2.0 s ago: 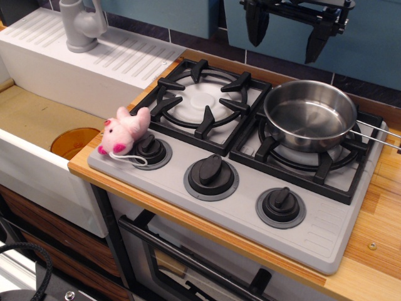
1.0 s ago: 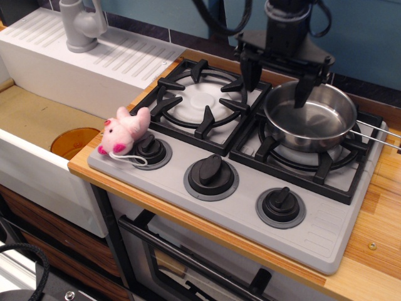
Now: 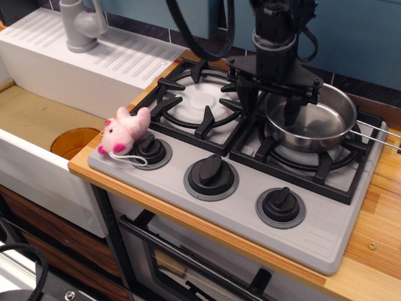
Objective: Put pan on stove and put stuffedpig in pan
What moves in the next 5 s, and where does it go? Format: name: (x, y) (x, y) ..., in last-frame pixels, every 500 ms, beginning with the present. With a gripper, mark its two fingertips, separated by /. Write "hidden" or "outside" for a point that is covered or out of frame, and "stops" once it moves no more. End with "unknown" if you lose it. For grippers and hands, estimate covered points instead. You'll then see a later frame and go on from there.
small steel pan: (311, 117) (313, 119) (308, 122) (306, 72) (278, 31) (250, 39) (219, 50) (204, 68) (194, 79) (190, 85) (190, 85)
black robot gripper: (247, 114)/(288, 126) (260, 120)/(272, 123) (259, 117)/(268, 121) (252, 59)/(265, 62) (229, 15)/(241, 19) (202, 27)/(213, 32) (174, 40)/(184, 45) (161, 58)/(170, 64) (151, 71)/(160, 77) (145, 67)/(173, 81) (145, 43)/(182, 62)

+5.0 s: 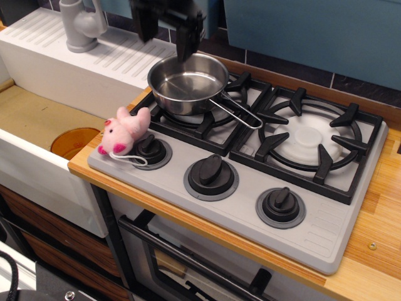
pink stuffed pig: (124, 132) (124, 132) (124, 132) (124, 132) (124, 132) (124, 132) (124, 132) (127, 127) (128, 127) (127, 124) (114, 98)
black robot gripper: (145, 43)/(182, 62) (151, 36)/(186, 57) (148, 35)/(188, 55) (107, 62)/(147, 83) (79, 95)/(120, 117) (85, 116)/(126, 137) (90, 127)/(127, 148) (104, 131)/(130, 151) (113, 133)/(138, 154) (104, 130)/(127, 147) (85, 105)/(109, 120)

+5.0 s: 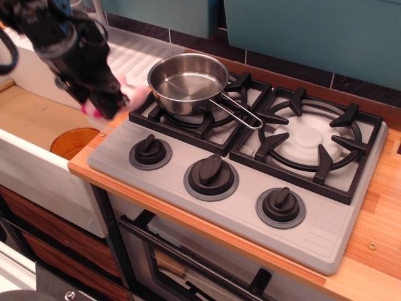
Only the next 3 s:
pink stuffed pig: (114, 98) (107, 56) (131, 36) (154, 39) (167, 39) (180, 75) (186, 82)
black robot gripper: (85, 105)/(109, 120) (74, 58)/(103, 75) (100, 34)/(128, 53) (124, 40)/(151, 57) (138, 40)/(169, 58) (138, 43)/(178, 61) (139, 49)/(179, 66)

